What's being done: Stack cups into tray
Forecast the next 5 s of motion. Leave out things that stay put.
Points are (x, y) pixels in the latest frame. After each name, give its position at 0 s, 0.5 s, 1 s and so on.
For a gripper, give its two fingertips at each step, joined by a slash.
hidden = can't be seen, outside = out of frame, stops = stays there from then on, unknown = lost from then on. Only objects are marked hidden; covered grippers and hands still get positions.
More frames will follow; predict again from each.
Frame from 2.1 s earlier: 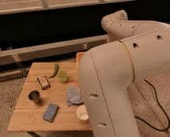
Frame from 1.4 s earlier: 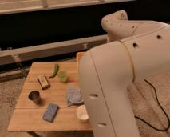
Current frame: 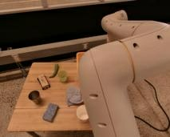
robot's right gripper: (109, 51)/(120, 52) (105, 56)/(116, 55) (102, 72)/(113, 69) (102, 83)/(113, 80) (102, 86)/(112, 82) (102, 87)/(112, 83) (96, 99)/(106, 94) (89, 105)/(99, 100) (86, 109)/(95, 103) (84, 112)/(93, 106) (84, 113)/(93, 107)

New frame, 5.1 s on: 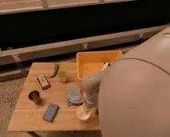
white cup: (84, 113) (84, 114) (85, 108) (85, 93) (84, 77) (83, 67) hidden hidden hidden hidden hidden
robot's right gripper: (84, 113)/(93, 107) (89, 111)/(90, 110) (89, 105)/(90, 105) (90, 88)/(91, 87) (87, 72)/(88, 72) (89, 61)/(90, 60) (93, 56)/(94, 55) (96, 61)/(97, 61) (97, 63)/(98, 63) (91, 67)/(99, 64) (88, 69)/(101, 64)

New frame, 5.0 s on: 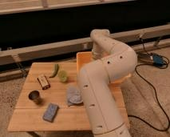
robot's right gripper: (88, 69)/(101, 64) (88, 70)/(100, 63) (87, 72)/(98, 63) (80, 83)/(90, 69) (66, 91)/(74, 75) (57, 98)/(65, 80) (57, 98)/(65, 80) (59, 93)/(66, 77) (67, 79)/(72, 65) (63, 74)/(66, 61) (58, 74)/(60, 60)

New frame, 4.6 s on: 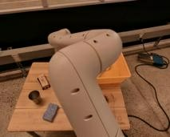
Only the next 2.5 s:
robot's right gripper: (61, 75)/(63, 61) (58, 73)/(60, 59) (61, 71)/(64, 58) (62, 76)/(65, 64) stops

